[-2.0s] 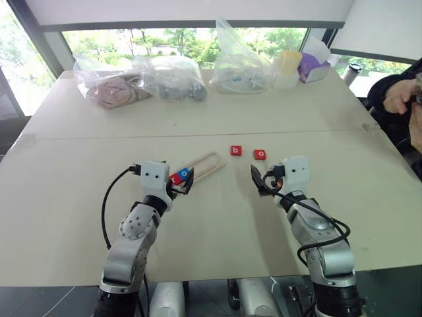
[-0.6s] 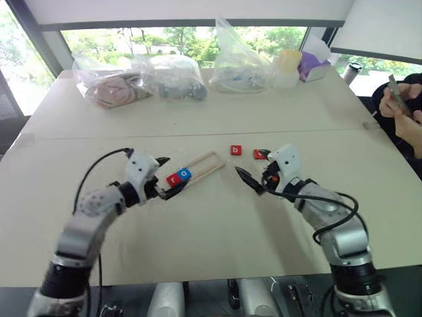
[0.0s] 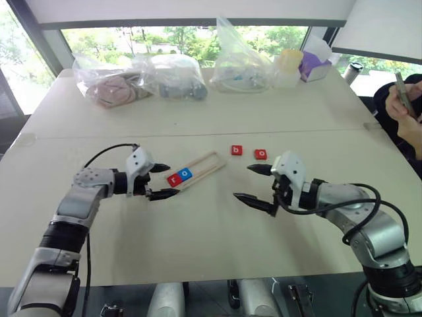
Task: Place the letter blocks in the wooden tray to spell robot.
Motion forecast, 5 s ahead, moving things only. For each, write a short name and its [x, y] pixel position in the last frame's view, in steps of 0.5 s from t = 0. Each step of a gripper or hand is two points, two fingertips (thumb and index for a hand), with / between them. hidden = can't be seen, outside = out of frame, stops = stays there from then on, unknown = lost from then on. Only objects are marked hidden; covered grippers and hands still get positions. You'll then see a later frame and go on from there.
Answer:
wooden tray: [194, 172] [196, 173] [198, 174] [214, 191] [229, 209] [231, 203] [233, 202] [231, 201] [223, 201] [225, 201] [228, 202]
red letter r block: [174, 180] [177, 179] [180, 178] [193, 192] [208, 206] [212, 201] [214, 199] [211, 198] [203, 199] [205, 199] [207, 199]
blue letter o block: [185, 174] [188, 174] [193, 174] [209, 188] [226, 205] [229, 200] [231, 199] [228, 199] [219, 199] [222, 199] [224, 199]
smartphone: [405, 96] [405, 95] [405, 94] [410, 92] [409, 100] [409, 100] [410, 100] [409, 98] [397, 89] [402, 91] [407, 93]
left gripper: [171, 168]/[181, 191] [174, 171]/[182, 192] [175, 172]/[184, 192] [188, 184]/[193, 207] [205, 196]/[206, 222] [209, 191]/[210, 216] [210, 188]/[211, 214] [205, 185]/[206, 213] [183, 186]/[186, 214] [178, 176]/[188, 201] [178, 168]/[193, 192]
right gripper: [247, 167]/[233, 193] [246, 168]/[232, 194] [245, 169]/[231, 195] [250, 167]/[236, 194] [253, 167]/[238, 193] [253, 166]/[238, 193] [252, 167]/[237, 194] [250, 165]/[235, 191] [246, 154]/[229, 174] [241, 147]/[225, 162] [240, 144]/[225, 155]
hand on the right: [419, 118]/[402, 115] [417, 117]/[400, 115] [416, 116]/[399, 115] [418, 117]/[402, 113] [421, 123]/[406, 118] [421, 123]/[406, 119] [421, 122]/[406, 116] [419, 118]/[401, 103] [414, 108]/[390, 95] [417, 112]/[394, 96] [419, 116]/[398, 99]

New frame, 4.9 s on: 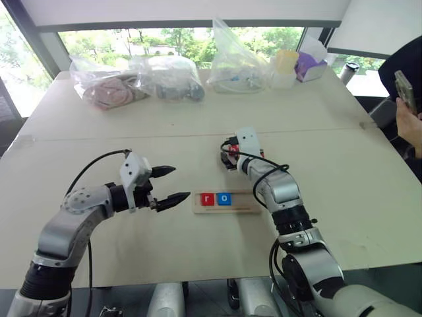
red letter b block: [234, 150] [243, 149] [280, 176] [289, 195] [290, 199] [291, 199] [281, 193] [255, 197] [244, 198] [241, 198] [240, 198]
red letter o block: [258, 154] hidden [266, 154] [267, 154] [268, 154] [269, 154] [267, 154] [268, 154] [268, 154] [268, 154] hidden
left gripper: [176, 168]/[191, 192] [187, 165]/[201, 189] [193, 171]/[204, 199] [199, 170]/[208, 198] [197, 172]/[206, 200] [193, 172]/[204, 201] stops
right gripper: [238, 143]/[222, 155] [247, 144]/[237, 156] [283, 169]/[274, 179] [289, 187]/[280, 197] [292, 182]/[285, 207] [288, 184]/[287, 213] [279, 185]/[279, 202] [254, 189]/[254, 204] [243, 191]/[243, 205] [239, 190]/[239, 208] [240, 172]/[239, 196]
hand on the left: outside outside outside outside outside outside [410, 87]/[398, 89] [408, 88]/[397, 93] [408, 91]/[398, 96] [407, 92]/[398, 97] [405, 92]/[395, 98]
hand on the right: [419, 116]/[398, 98] [420, 117]/[401, 100] [420, 113]/[400, 99] [421, 114]/[401, 99] [421, 115]/[404, 100] [421, 117]/[403, 100] [419, 113]/[402, 105] [419, 115]/[402, 110] [420, 118]/[403, 114] stops

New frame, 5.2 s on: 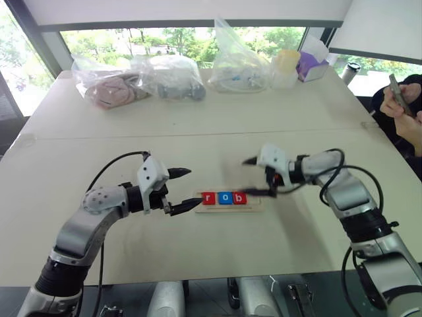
red letter o block: hidden [268, 154] [269, 154] [282, 155] [297, 165] [298, 184] [298, 203] [296, 201] [295, 201] [289, 199] [266, 195]
left gripper: [192, 171]/[204, 199] [194, 170]/[206, 197] [195, 169]/[209, 196] [199, 171]/[213, 198] [204, 173]/[216, 202] [204, 176]/[213, 207] [204, 180]/[211, 212] [205, 178]/[212, 210] stops
right gripper: [241, 163]/[239, 190] [269, 142]/[251, 152] [270, 147]/[257, 155] [282, 148]/[269, 154] [297, 155]/[283, 163] [301, 167]/[285, 180] [304, 178]/[286, 197] [304, 187]/[296, 212] [297, 187]/[294, 214] [286, 190]/[286, 211] [265, 188]/[265, 203]

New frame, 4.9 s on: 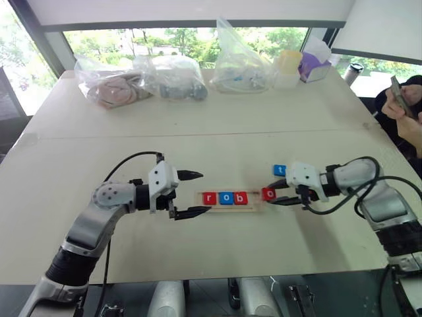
red letter b block: [241, 198] [239, 198] [240, 197] [240, 197] [240, 197] [239, 197] [239, 197] [235, 197] [231, 197] stops
red letter o block: [268, 193] [258, 199] [253, 197] [255, 197] [254, 197] [253, 197] [252, 197] [249, 197] [245, 197] stops
smartphone: [403, 98] [400, 96] [400, 95] [400, 96] [397, 96] [393, 95] [391, 94] [388, 94] [386, 96] [386, 95] [391, 96]
right gripper: [267, 187]/[267, 202] [258, 192]/[258, 207] [252, 190]/[253, 205] [253, 190]/[254, 205] [249, 182]/[252, 210] [262, 175]/[261, 203] [261, 171]/[260, 199] [256, 169]/[255, 197] [252, 171]/[252, 200] [252, 176]/[254, 207] [247, 180]/[248, 209]
hand on the left: [405, 93]/[396, 99] [402, 91]/[393, 98] [401, 90]/[392, 98] [401, 89]/[393, 98] [396, 90]/[389, 99] [392, 85]/[387, 100] [391, 82]/[385, 96] [388, 82]/[382, 92] [382, 85]/[379, 93] [382, 82]/[379, 92] [388, 85]/[383, 96]
hand on the right: [419, 115]/[402, 116] [418, 116]/[400, 113] [417, 116]/[400, 112] [418, 116]/[400, 113] [416, 115]/[397, 112] [418, 110]/[393, 111] [416, 111]/[389, 108] [409, 113]/[385, 107] [403, 114]/[384, 110] [407, 113]/[384, 106] [413, 113]/[388, 109]

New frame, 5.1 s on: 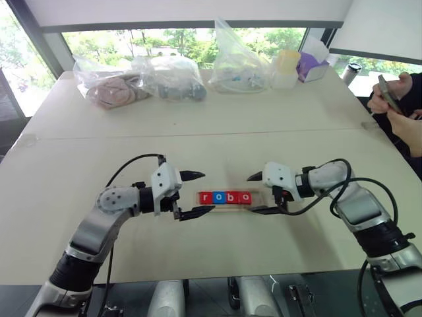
red letter o block: [245, 197] [245, 197] [244, 197] [238, 197] [237, 197] [237, 197] [236, 197] [237, 197] stops
blue letter t block: hidden hidden hidden hidden [278, 170] [278, 169] [279, 169] [283, 174] [288, 188] [291, 199] [291, 200]
smartphone: [392, 96] [394, 96] [392, 96] [394, 96] [395, 96] [394, 96] [396, 96] [400, 98] [405, 100] [407, 102] [408, 102]
right gripper: [247, 180]/[247, 209] [243, 176]/[245, 206] [256, 170]/[255, 197] [246, 170]/[245, 198] [267, 155]/[260, 182] [283, 150]/[264, 159] [285, 162]/[270, 169] [286, 169]/[274, 178] [286, 183]/[273, 193] [295, 192]/[280, 205] [293, 189]/[286, 210]
hand on the right: [414, 113]/[389, 110] [419, 113]/[393, 112] [417, 111]/[391, 112] [419, 113]/[394, 112] [417, 112]/[392, 105] [417, 112]/[391, 105] [417, 112]/[392, 104] [418, 114]/[394, 104] [419, 117]/[396, 105] stops

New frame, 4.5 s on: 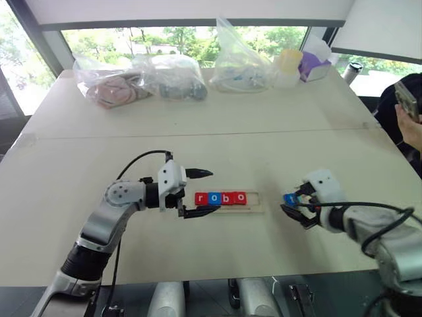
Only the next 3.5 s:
blue letter t block: [291, 199] [291, 200] [287, 198] [267, 193] [255, 198] stops
left gripper: [214, 174]/[221, 207] [212, 170]/[219, 203] [210, 168]/[217, 201] stops
right gripper: [295, 192]/[280, 205] [293, 189]/[286, 210] [287, 186]/[287, 210] [268, 187]/[267, 201] [255, 191]/[256, 206] [254, 191]/[254, 206] [254, 188]/[254, 206] [252, 181]/[253, 209]
hand on the left: outside outside [417, 96]/[406, 99] [413, 85]/[399, 91] [415, 81]/[403, 84] stops

